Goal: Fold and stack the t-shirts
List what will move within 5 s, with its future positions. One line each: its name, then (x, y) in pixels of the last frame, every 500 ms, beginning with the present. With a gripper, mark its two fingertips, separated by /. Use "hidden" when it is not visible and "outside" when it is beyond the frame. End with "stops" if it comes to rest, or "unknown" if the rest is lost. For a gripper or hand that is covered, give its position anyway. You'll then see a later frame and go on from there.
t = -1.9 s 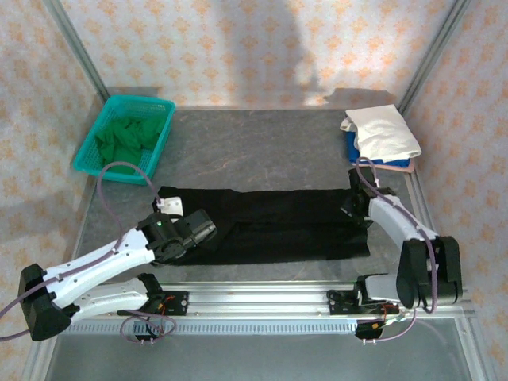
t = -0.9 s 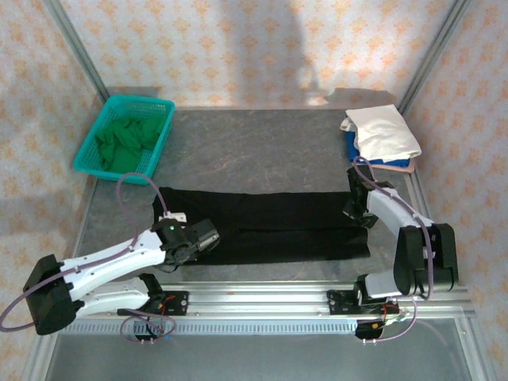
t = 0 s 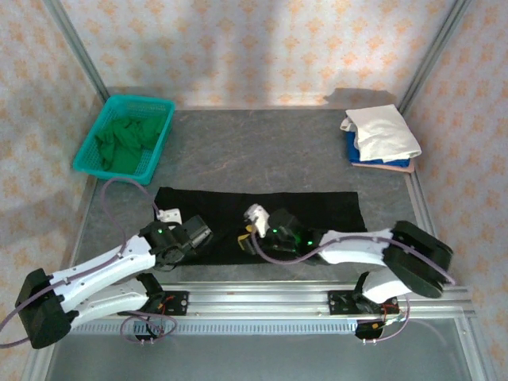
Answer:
black t-shirt: (260, 227) (260, 227) (260, 227) (260, 227) (260, 227) (259, 228) (257, 229) (261, 221) (271, 209) (268, 204) (262, 204)
robot's left gripper: (176, 242)/(176, 242) (170, 242)/(170, 242) (169, 240)/(169, 240) (170, 240)/(170, 240) (172, 237)/(172, 237) (167, 241)/(176, 237) (175, 222)/(190, 218) (193, 197)/(206, 195) (231, 146)/(242, 144) (242, 140)/(258, 137) (240, 148)/(255, 145)
robot's right gripper: (241, 238)/(248, 229) (215, 256)/(217, 246) (211, 259)/(213, 249) (214, 252)/(214, 252) (215, 248)/(215, 248) (227, 258)/(227, 258) (234, 250)/(242, 230) (285, 210)/(307, 205) (288, 213)/(312, 213) (283, 218)/(306, 219) (270, 231)/(292, 231)

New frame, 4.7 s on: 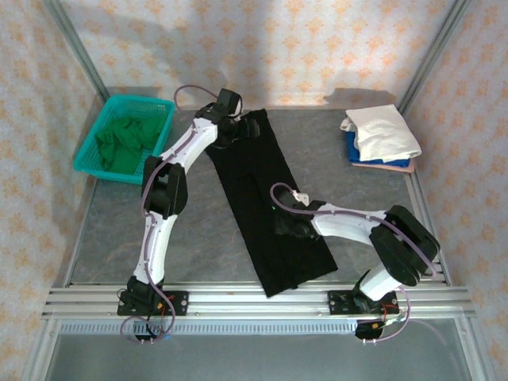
black t-shirt: (267, 204) (260, 204) (254, 203) (253, 202) (252, 201) (252, 201) (251, 190) (249, 178) (249, 170) (249, 166) (249, 166)
robot's left gripper: (236, 138)/(254, 134) (244, 139)/(260, 135) (237, 144)/(258, 140) (211, 214)/(237, 214) (213, 272)/(237, 273) (234, 284)/(242, 284) (234, 269)/(234, 269) (216, 221)/(216, 221) (225, 184)/(225, 184) (223, 175)/(225, 174) (207, 177)/(225, 172)
robot's right gripper: (283, 225)/(305, 226) (257, 232)/(279, 232) (272, 219)/(301, 221) (291, 261)/(311, 262) (294, 269)/(308, 270) (301, 272)/(302, 272) (300, 255)/(300, 255) (287, 201)/(287, 201) (280, 173)/(280, 173) (278, 166)/(281, 167) (274, 173)/(284, 174)

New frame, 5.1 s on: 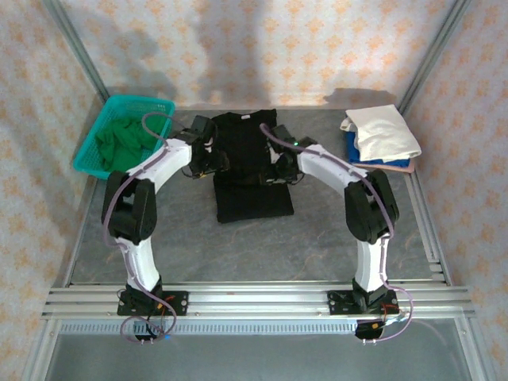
black t-shirt: (249, 166) (249, 166) (249, 166) (249, 166) (249, 166) (249, 166) (249, 166) (249, 165) (254, 175) (251, 176) (257, 164)
robot's left gripper: (205, 173)/(223, 168) (185, 175)/(206, 168) (188, 183)/(209, 177) (215, 181)/(230, 178) (208, 177)/(228, 173) (212, 220)/(230, 216) (214, 221)/(224, 217) (232, 213)/(232, 213) (223, 216)/(223, 216) (215, 206)/(215, 206) (217, 156)/(217, 156)
robot's right gripper: (266, 181)/(276, 180) (255, 184)/(263, 183) (254, 163)/(260, 163) (270, 174)/(277, 174) (282, 191)/(292, 191) (277, 211)/(293, 212) (281, 211)/(290, 212) (287, 209)/(287, 209) (296, 212)/(296, 212) (290, 188)/(290, 188) (284, 140)/(284, 140)

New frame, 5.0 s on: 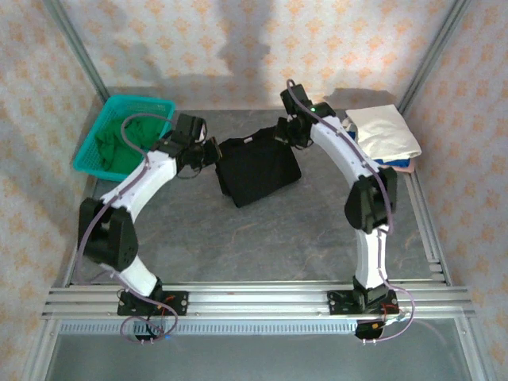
black t-shirt: (257, 164) (256, 158) (254, 157) (257, 156) (263, 162) (267, 178) (268, 181) (270, 182) (277, 185) (284, 187) (284, 187)
robot's left gripper: (217, 155)/(217, 155) (213, 148)/(213, 148) (202, 148)/(212, 143) (223, 146)/(233, 144) (225, 165)/(233, 163) (236, 191)/(248, 188) (206, 177)/(219, 171) (219, 183)/(231, 179) (239, 192)/(251, 189) (234, 198)/(246, 193) (221, 199)/(233, 194)
robot's right gripper: (283, 139)/(283, 139) (271, 128)/(277, 130) (261, 132)/(266, 133) (257, 126)/(266, 130) (270, 127)/(282, 132) (281, 170)/(290, 173) (264, 181)/(274, 181) (279, 174)/(295, 174) (301, 187)/(315, 189) (300, 183)/(315, 185) (294, 190)/(308, 190)

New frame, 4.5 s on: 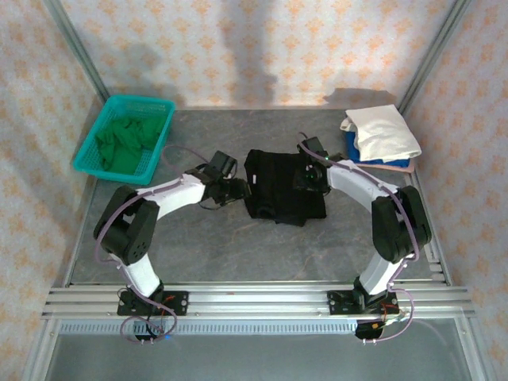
black t-shirt: (284, 187) (284, 187) (284, 187) (284, 187) (283, 187) (276, 188) (267, 189) (261, 189) (264, 189) (266, 190) (268, 189)
robot's left gripper: (235, 198)/(246, 193) (221, 199)/(233, 194) (197, 187)/(211, 180) (199, 192)/(211, 185) (235, 195)/(240, 192) (237, 194)/(237, 194) (237, 194)/(237, 194) (234, 194)/(234, 194) (212, 203)/(216, 200) (181, 204)/(195, 194) (177, 204)/(195, 192)
robot's right gripper: (300, 183)/(315, 185) (294, 190)/(308, 190) (293, 180)/(311, 180) (272, 184)/(287, 184) (262, 186)/(271, 185) (261, 184)/(261, 184) (249, 178)/(249, 178) (240, 185)/(241, 185) (238, 184)/(254, 183) (245, 196)/(265, 191) (262, 193)/(287, 185)

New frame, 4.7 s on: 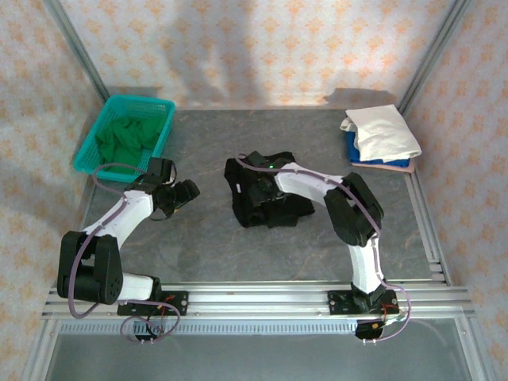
black t-shirt: (268, 190) (268, 189) (269, 189) (270, 188) (283, 178) (317, 145) (348, 128) (369, 129) (382, 129) (390, 129) (395, 130)
robot's left gripper: (179, 205)/(195, 194) (176, 205)/(195, 193) (175, 205)/(195, 193) (175, 206)/(195, 193) (174, 205)/(195, 192) (174, 201)/(195, 189) (177, 200)/(198, 188) (181, 198)/(202, 186) (184, 193)/(204, 181) stops
robot's right gripper: (259, 199)/(281, 192) (247, 196)/(272, 187) (241, 197)/(264, 187) (246, 195)/(257, 189) (269, 185)/(269, 185) (326, 115)/(326, 115) (330, 115)/(331, 115) (373, 104)/(373, 105) (408, 107)/(408, 107) (432, 106)/(432, 106) (382, 102)/(382, 102)

